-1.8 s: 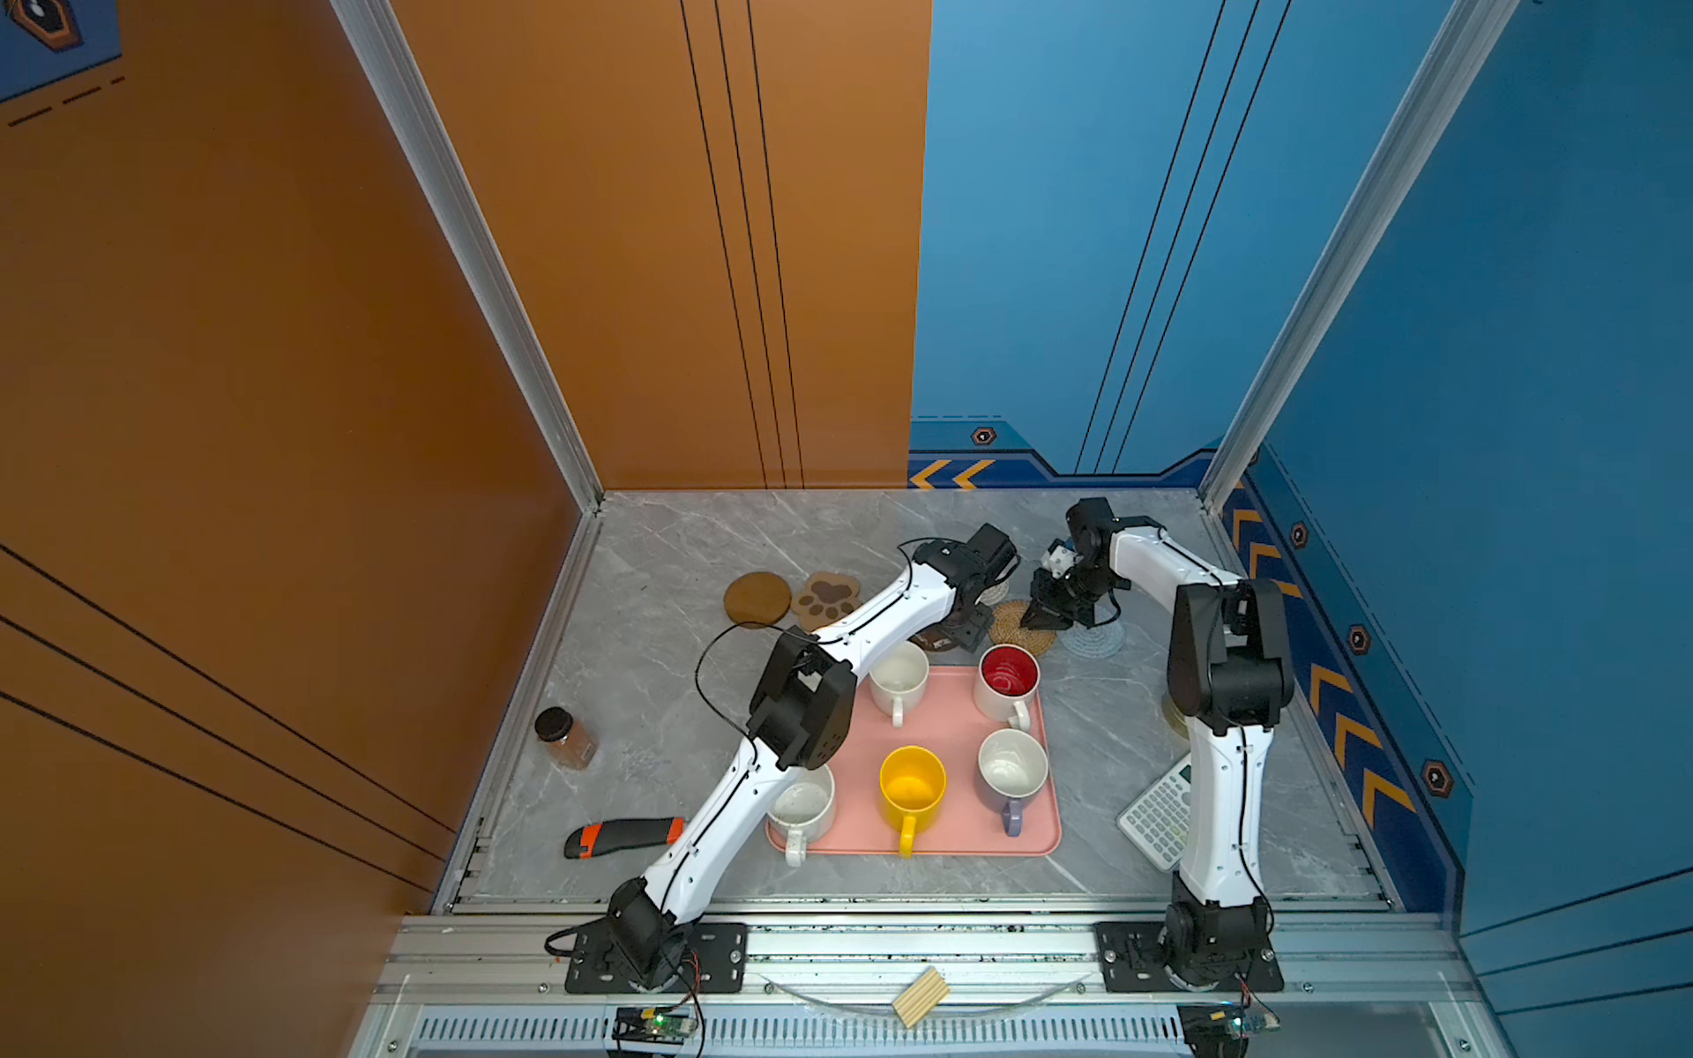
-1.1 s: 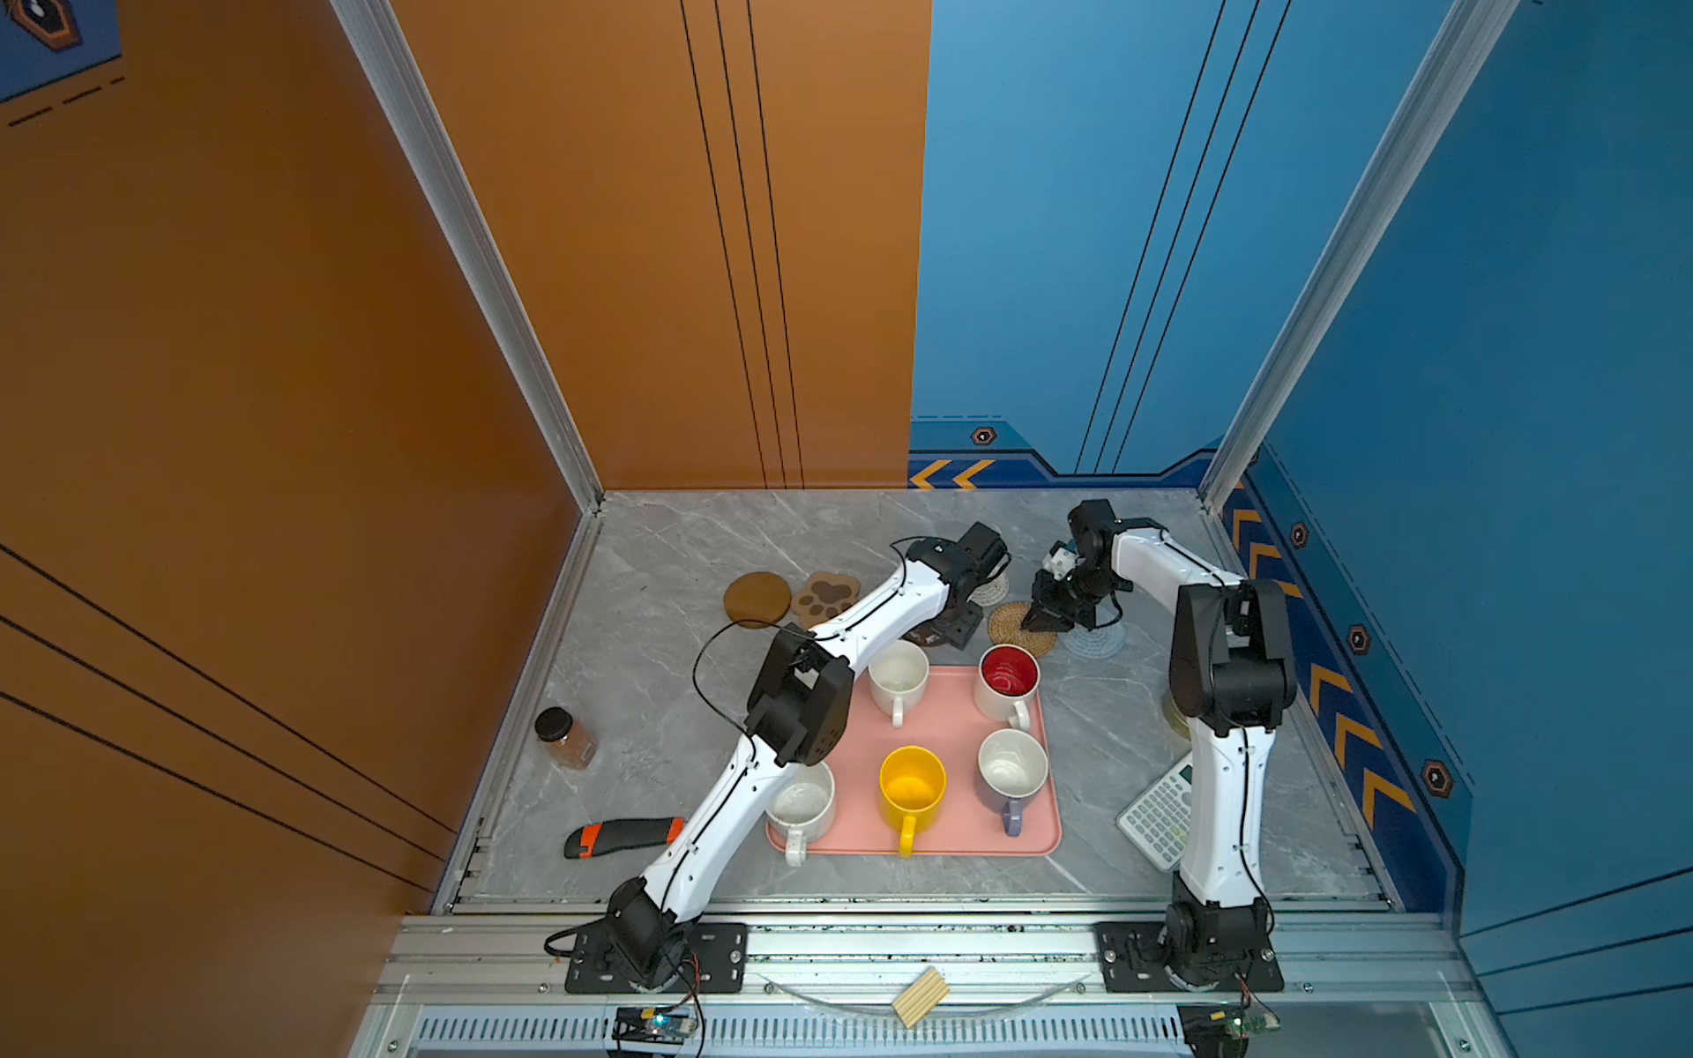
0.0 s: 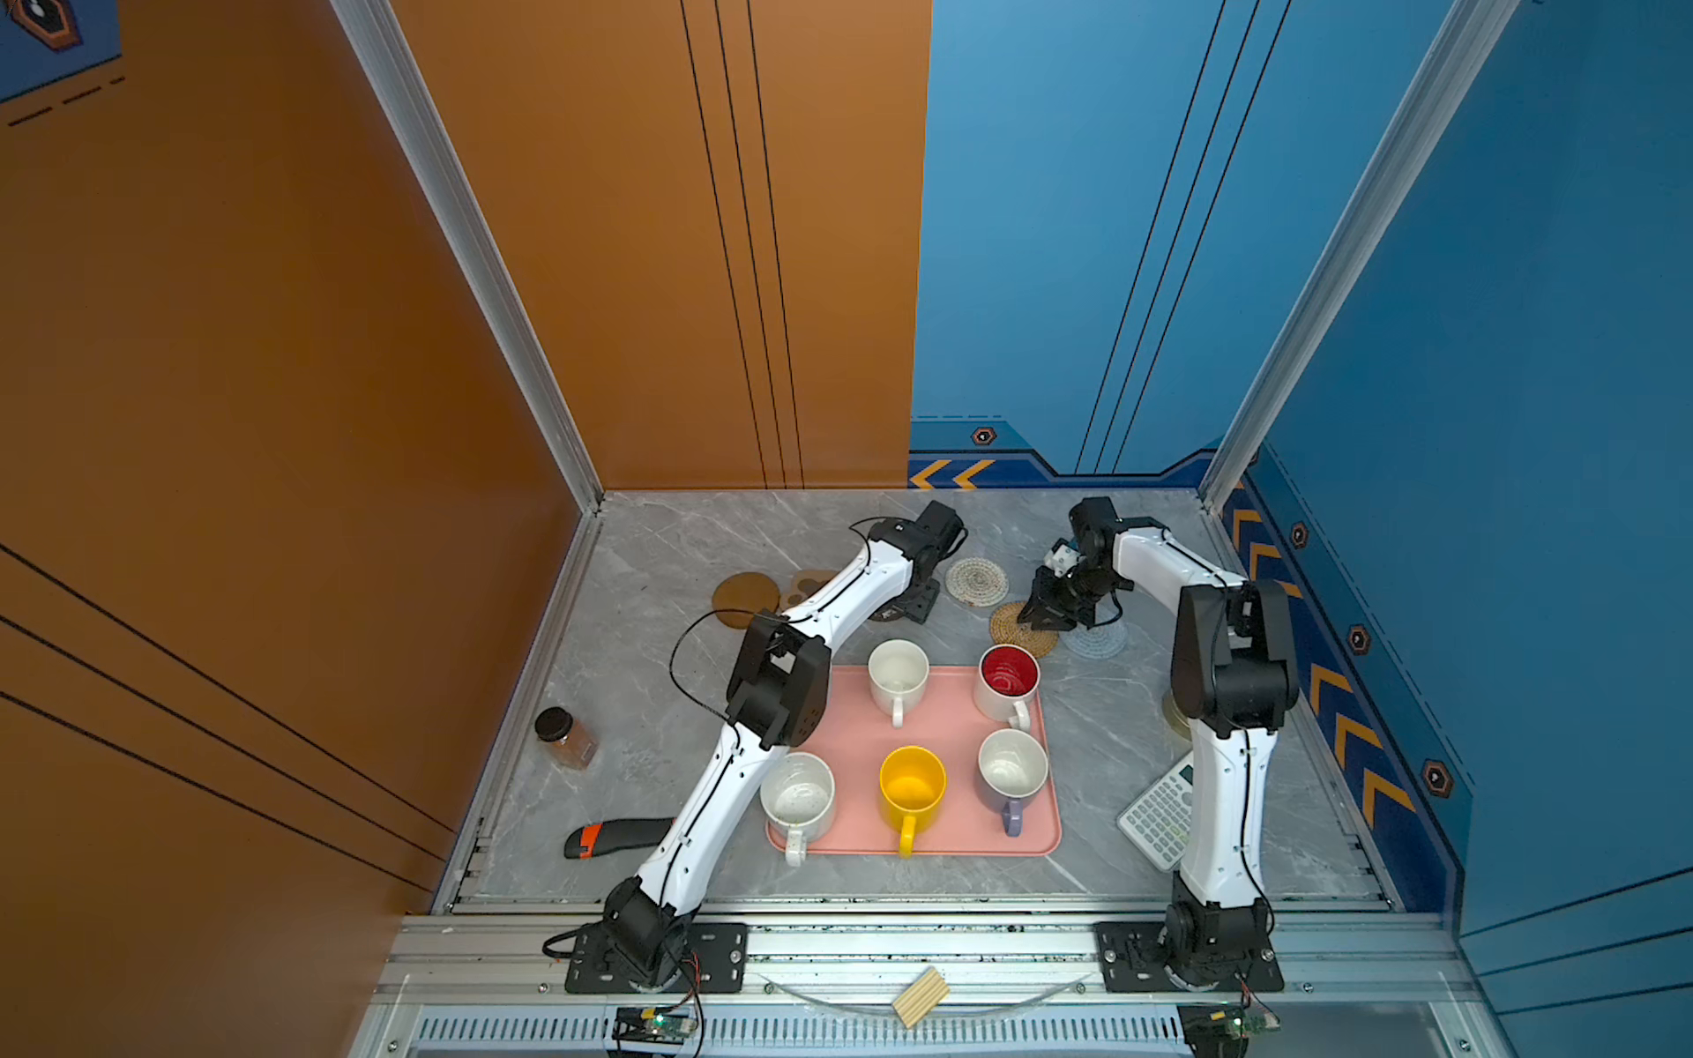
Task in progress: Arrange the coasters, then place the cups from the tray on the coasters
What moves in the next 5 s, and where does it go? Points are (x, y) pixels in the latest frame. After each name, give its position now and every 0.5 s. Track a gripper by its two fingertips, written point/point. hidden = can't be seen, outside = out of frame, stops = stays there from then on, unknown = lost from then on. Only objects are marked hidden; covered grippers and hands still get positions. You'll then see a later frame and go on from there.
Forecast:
robot's left gripper: (878, 591)/(913, 609) (881, 577)/(919, 596) (894, 540)/(936, 552) (876, 561)/(919, 570) (823, 607)/(868, 614) (807, 613)/(854, 618) (796, 612)/(843, 617) (775, 640)/(819, 640) stops
robot's right gripper: (1021, 620)/(1032, 625) (1023, 591)/(1035, 597) (1027, 625)/(1027, 625) (1029, 628)/(1029, 628) (1038, 608)/(1038, 608) (1039, 590)/(1039, 590) (996, 562)/(999, 564) (973, 569)/(976, 570) (970, 578)/(972, 579) (956, 588)/(958, 589) (940, 596)/(942, 597)

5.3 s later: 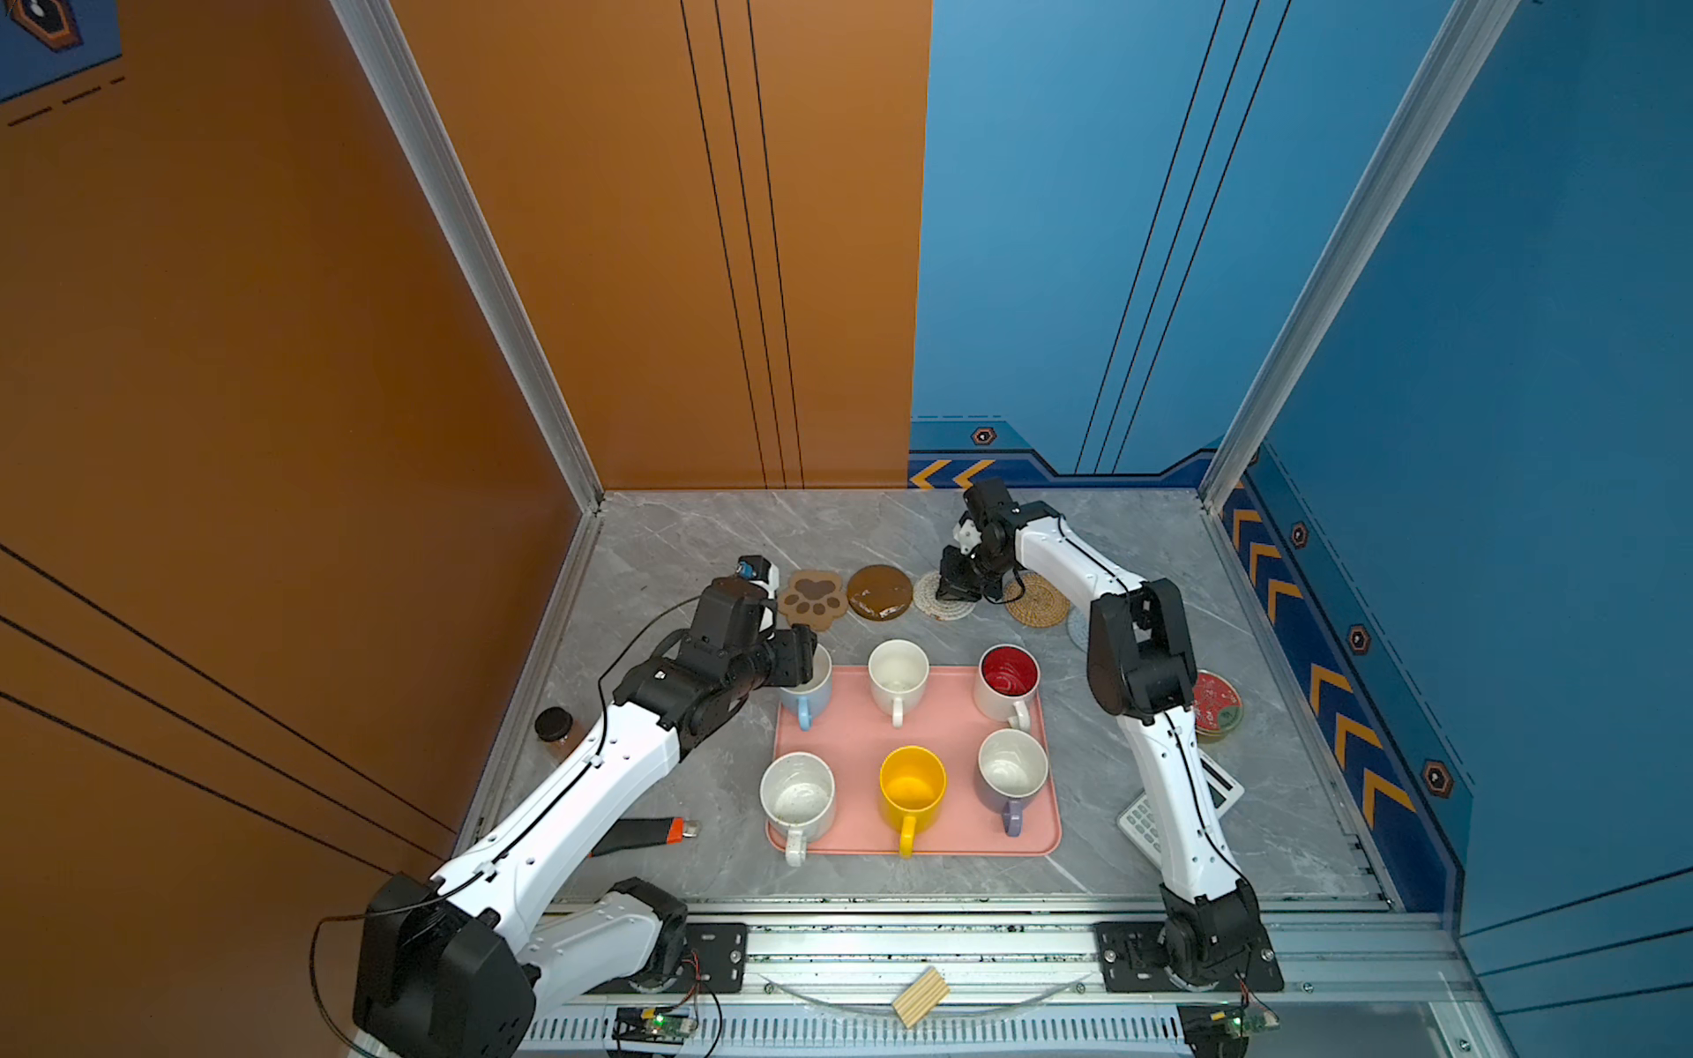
robot's right gripper: (940, 596)/(942, 597) (977, 570)/(985, 573) (1039, 581)/(1045, 583) (1034, 601)/(1039, 603) (1023, 603)/(1027, 605) (1017, 602)/(1022, 604) (1011, 598)/(1021, 601) (1082, 582)/(1092, 587) (1101, 621)/(1110, 625) (1092, 626)/(1100, 629) (1082, 611)/(1090, 614)

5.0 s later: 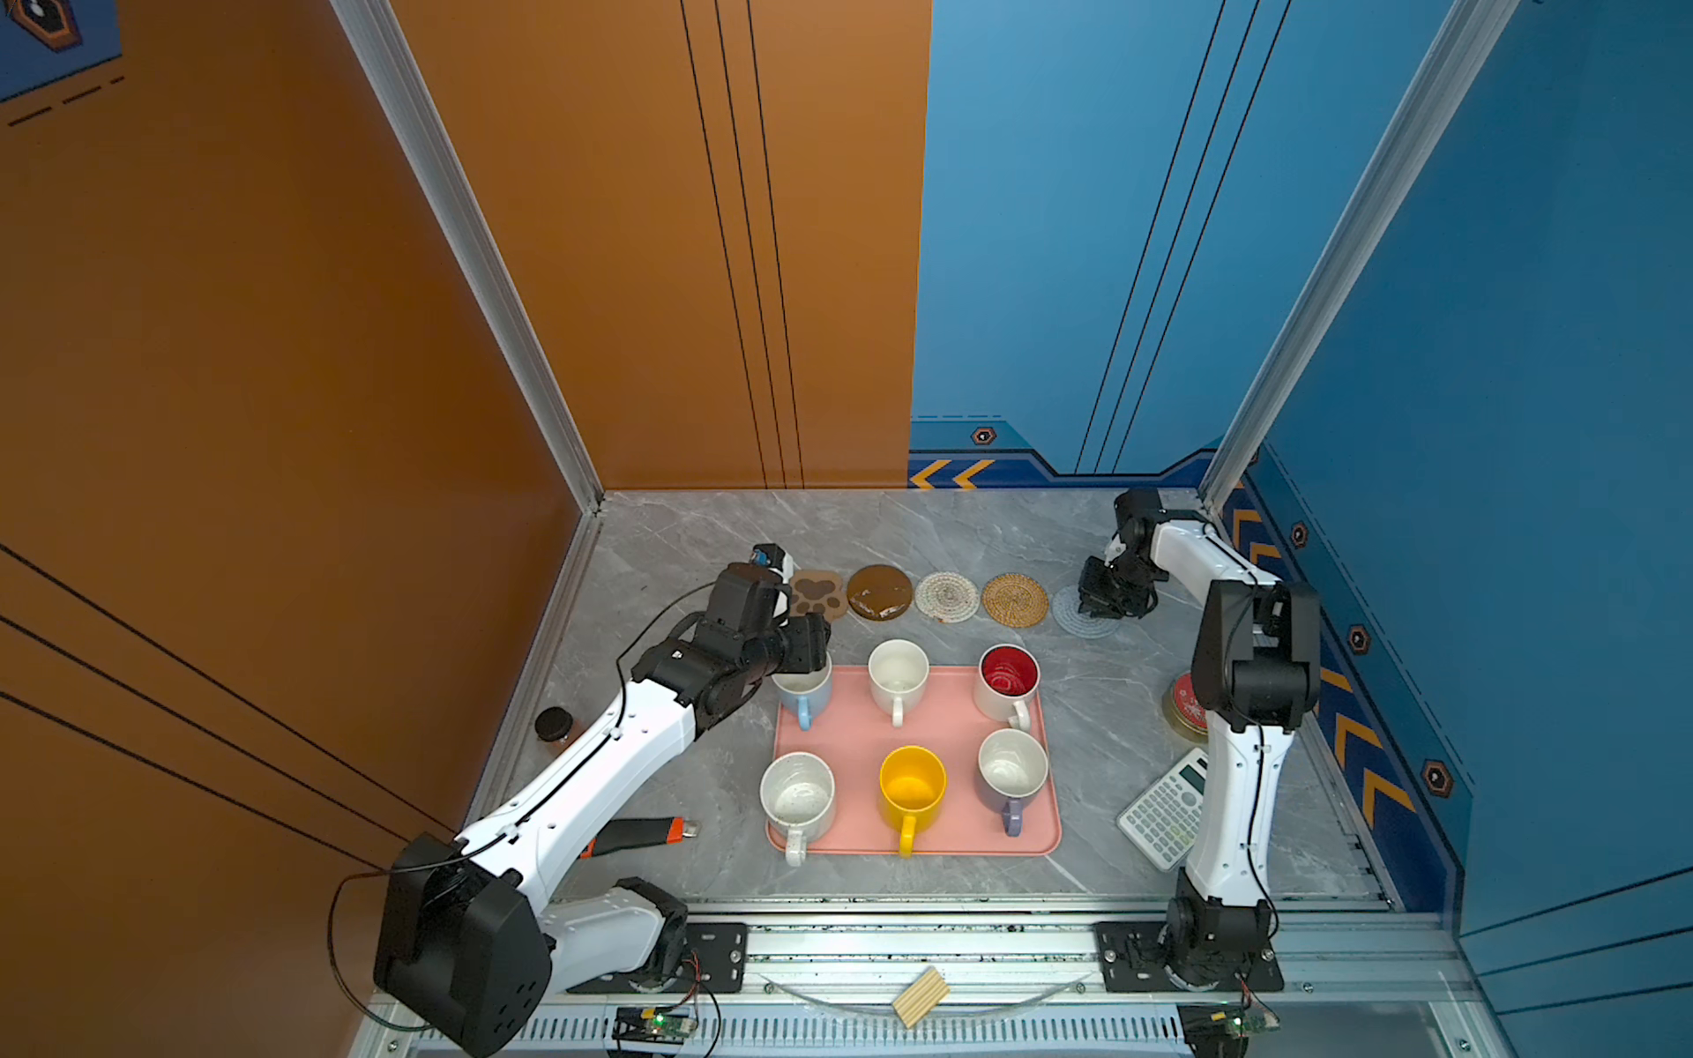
robot's right gripper: (1082, 611)/(1090, 614) (1077, 602)/(1084, 606) (1078, 591)/(1087, 596) (1079, 564)/(1098, 570) (1056, 668)/(1096, 669) (1036, 707)/(1069, 710) (1018, 711)/(1046, 713) (1012, 715)/(1038, 717) (1010, 715)/(1030, 716) stops

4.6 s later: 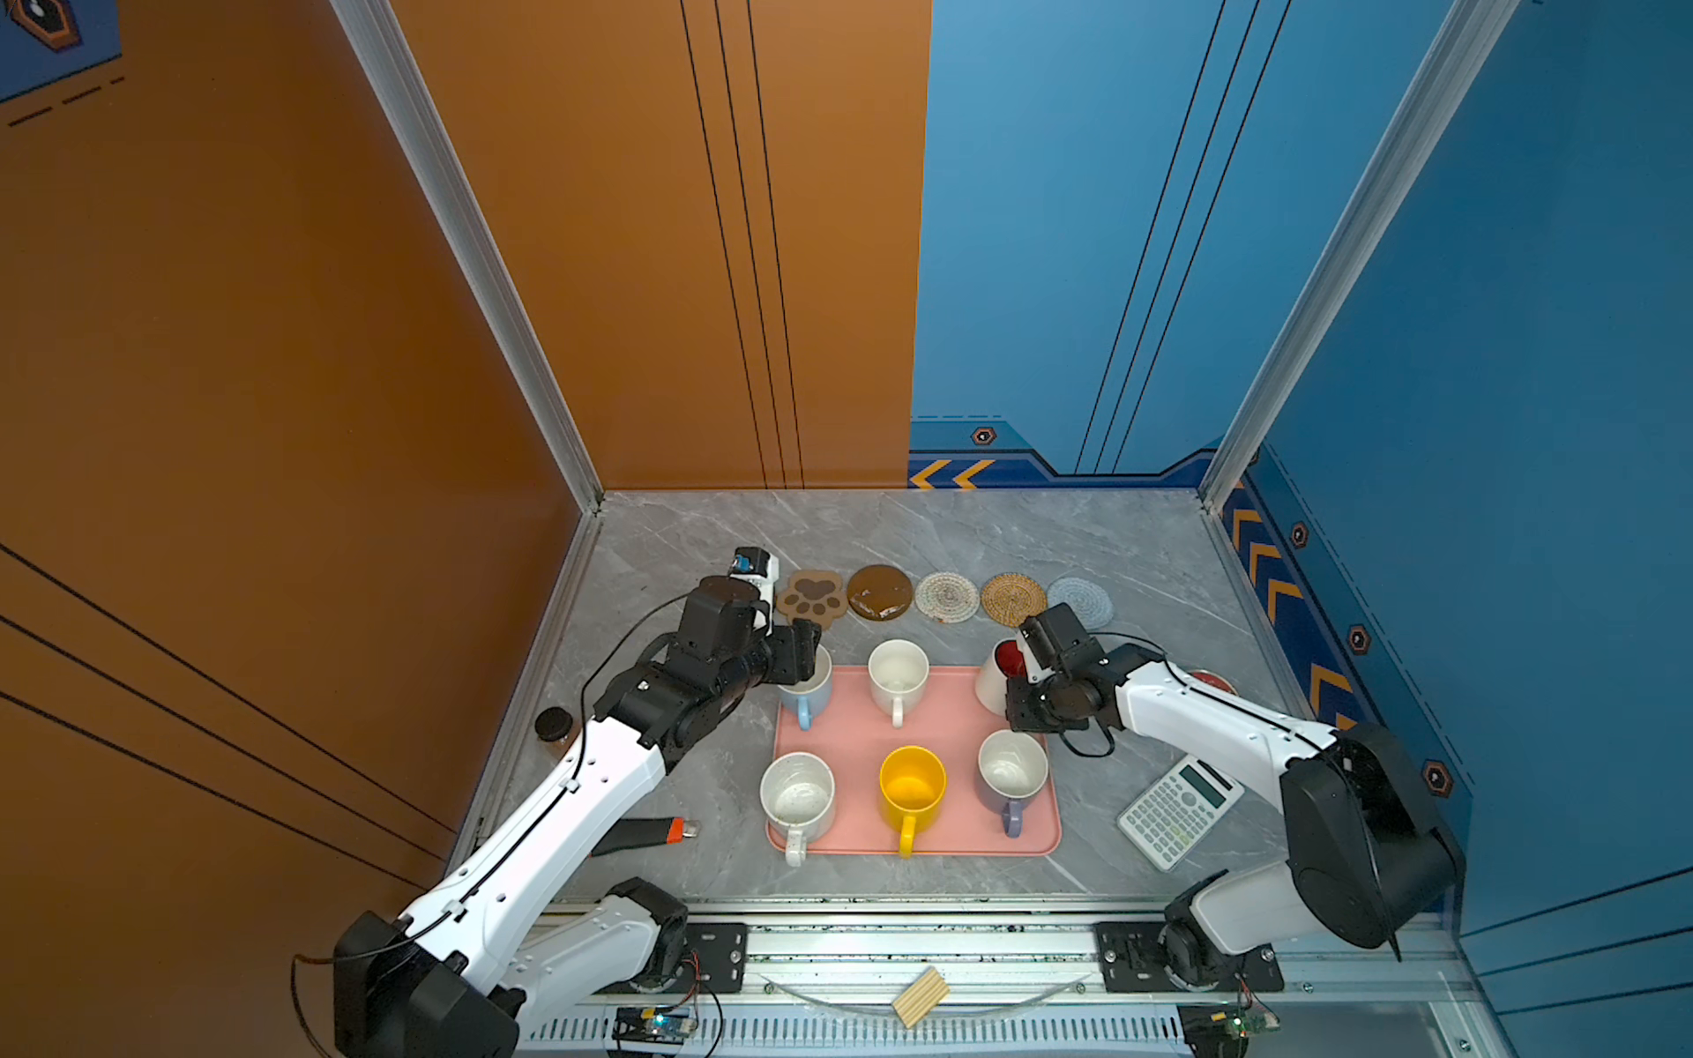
white mug with red interior: (1008, 677) (1021, 646) (1051, 611) (1094, 580) stops
robot's left gripper: (773, 629)/(820, 632) (773, 629)/(820, 632) (772, 629)/(820, 632) (772, 631)/(820, 632) (776, 624)/(823, 626) (776, 625)/(823, 626) (776, 626)/(823, 627) (775, 626)/(822, 627) (773, 623)/(820, 624) (767, 651)/(815, 657) (763, 700)/(810, 703)
robot's right gripper: (1013, 714)/(1019, 714) (1019, 702)/(1025, 702) (1062, 630)/(1069, 631) (1093, 614)/(1099, 614) (1089, 607)/(1095, 608) (1085, 612)/(1091, 612) (1085, 612)/(1090, 613) (1083, 615)/(1090, 616) (1072, 614)/(1105, 619) (1092, 594)/(1131, 604) (1079, 617)/(1121, 628)

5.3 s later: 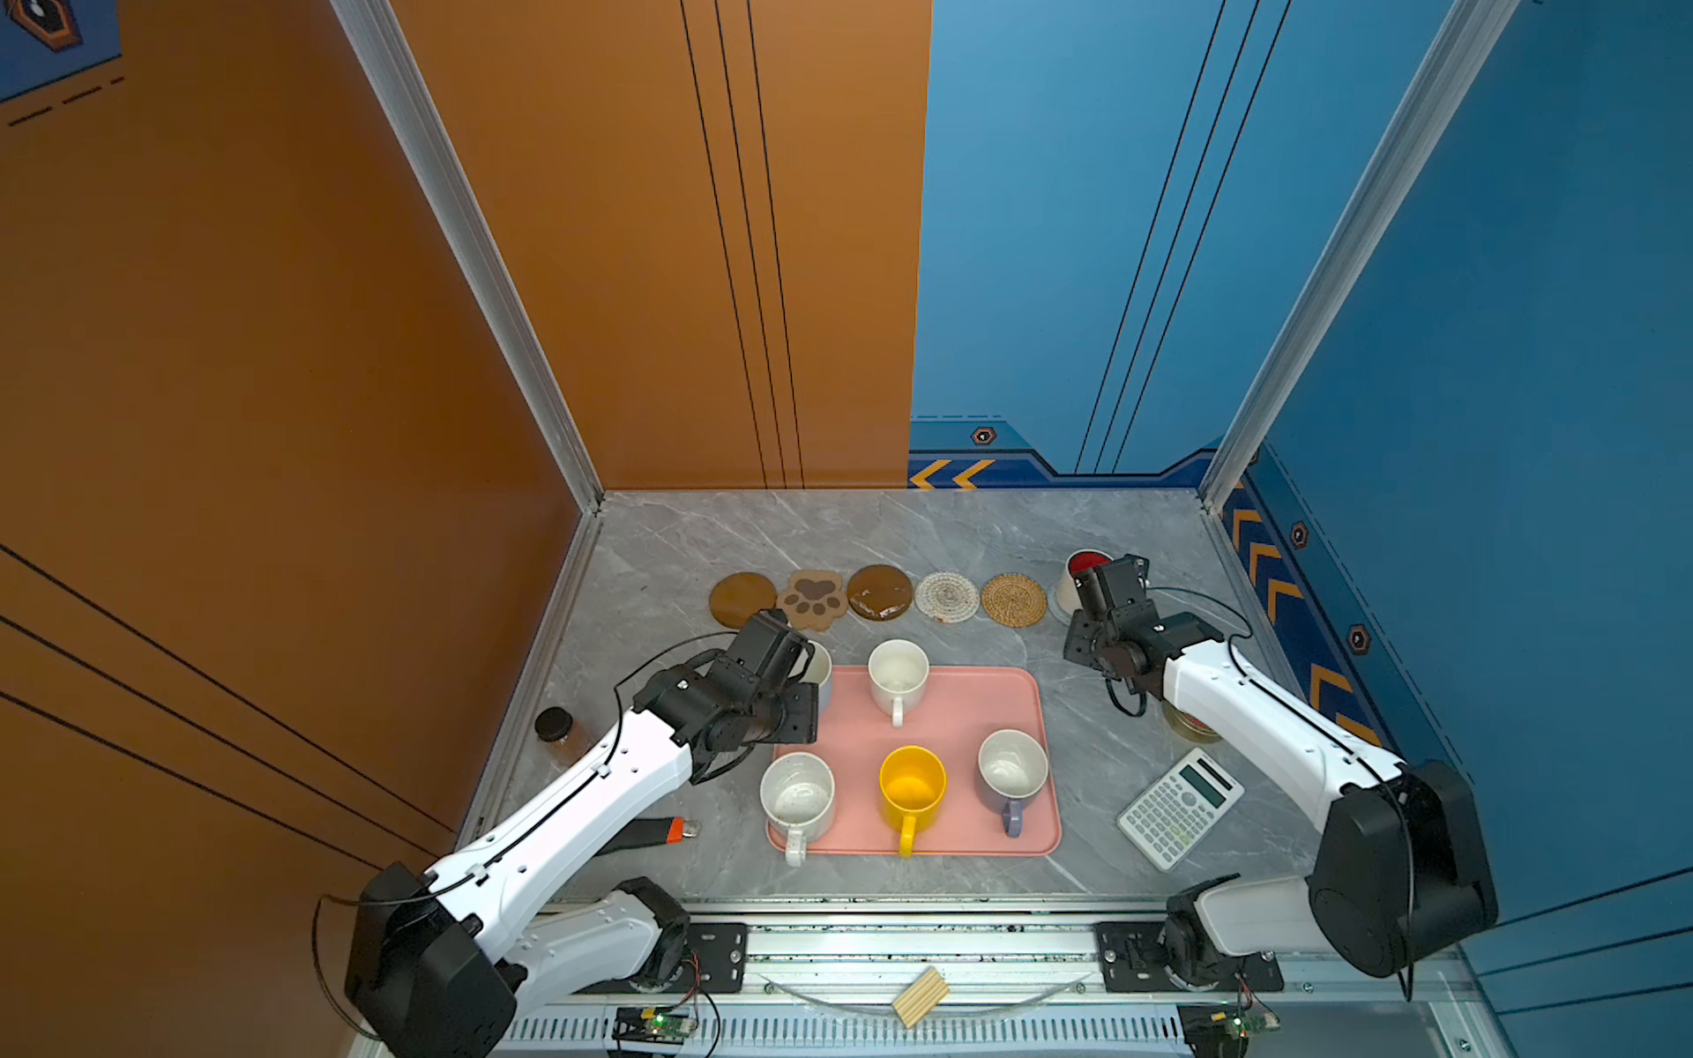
robot's left gripper: (769, 712)/(815, 713) (774, 716)/(819, 716) (775, 713)/(815, 712) (775, 713)/(811, 712) (784, 713)/(808, 713) (795, 714)/(802, 714) (792, 709)/(800, 709) (784, 659)/(792, 658) (756, 615)/(763, 614) (748, 605)/(755, 604) (739, 605)/(746, 604)

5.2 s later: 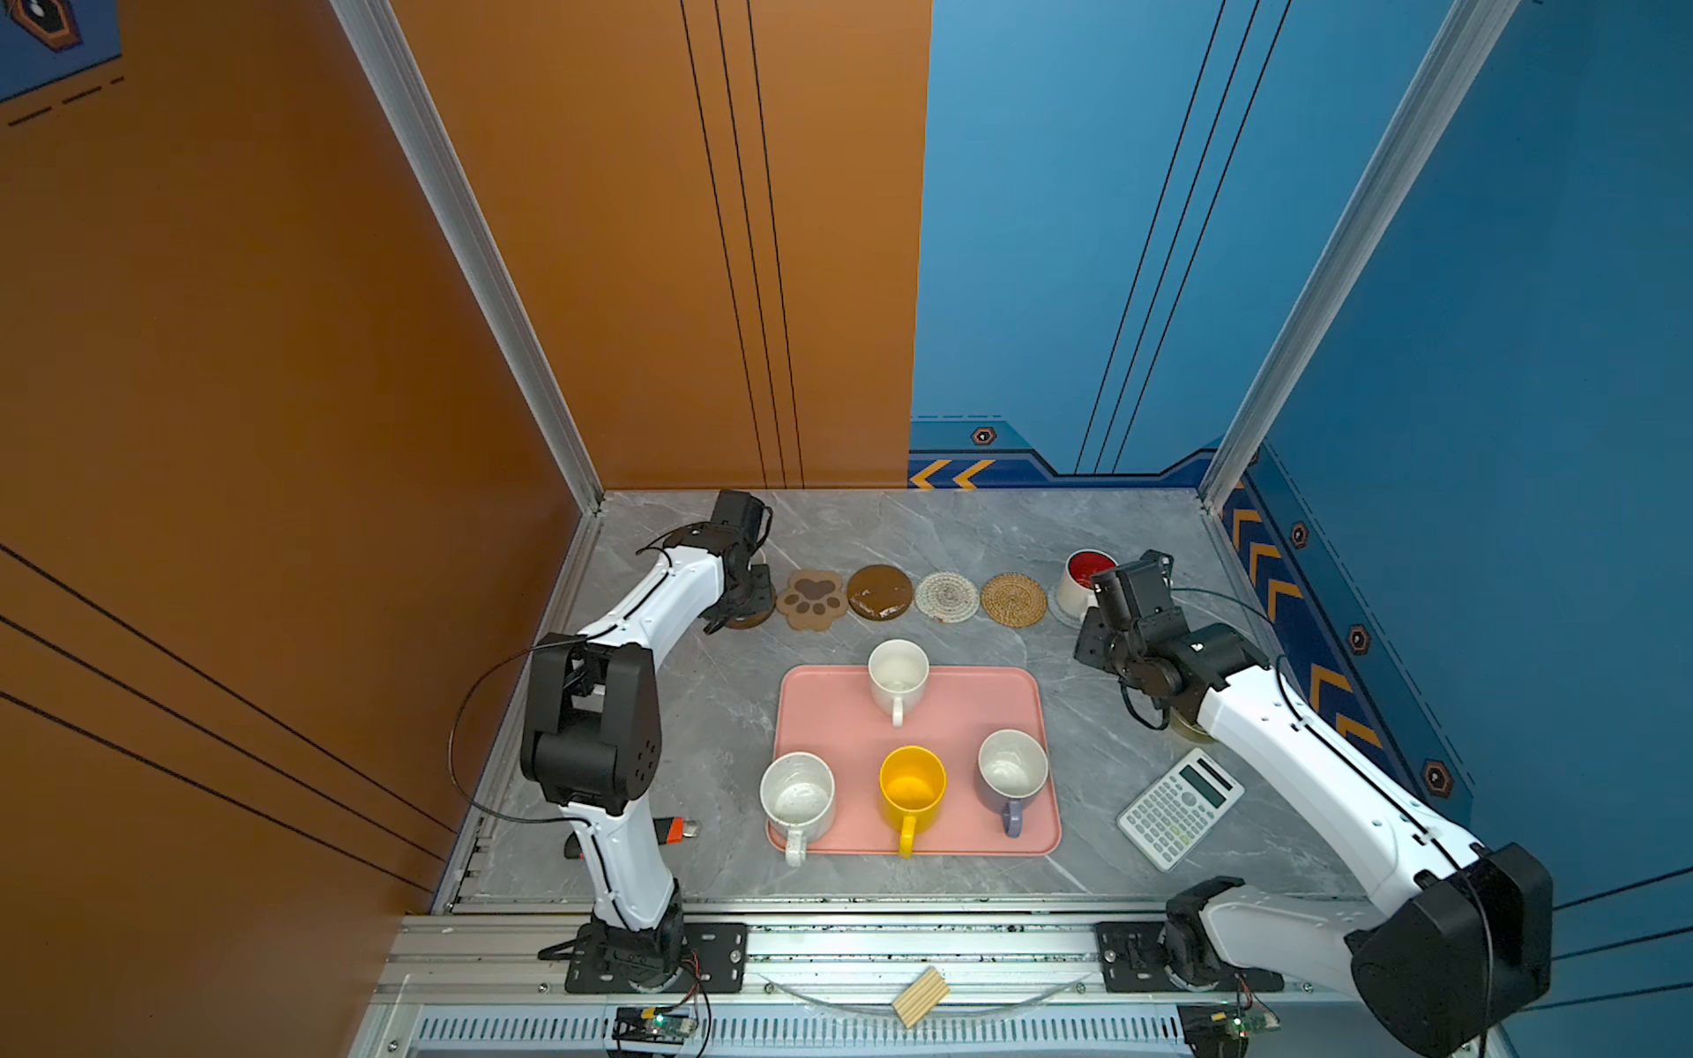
robot's left gripper: (737, 605)/(744, 604) (739, 608)/(746, 608) (736, 606)/(743, 605) (737, 605)/(744, 604) (735, 603)/(748, 601) (727, 605)/(756, 602) (721, 590)/(756, 584) (721, 599)/(760, 592) (751, 608)/(791, 606) (755, 626)/(797, 626) (753, 641)/(795, 641)
robot's right gripper: (1089, 632)/(1132, 647) (1098, 635)/(1141, 650) (1098, 636)/(1142, 651) (1099, 639)/(1142, 655) (1103, 639)/(1146, 655) (1105, 639)/(1150, 656) (1106, 641)/(1154, 661) (1087, 640)/(1136, 658) (1009, 654)/(1059, 662) (927, 691)/(971, 690) (890, 712)/(931, 710)

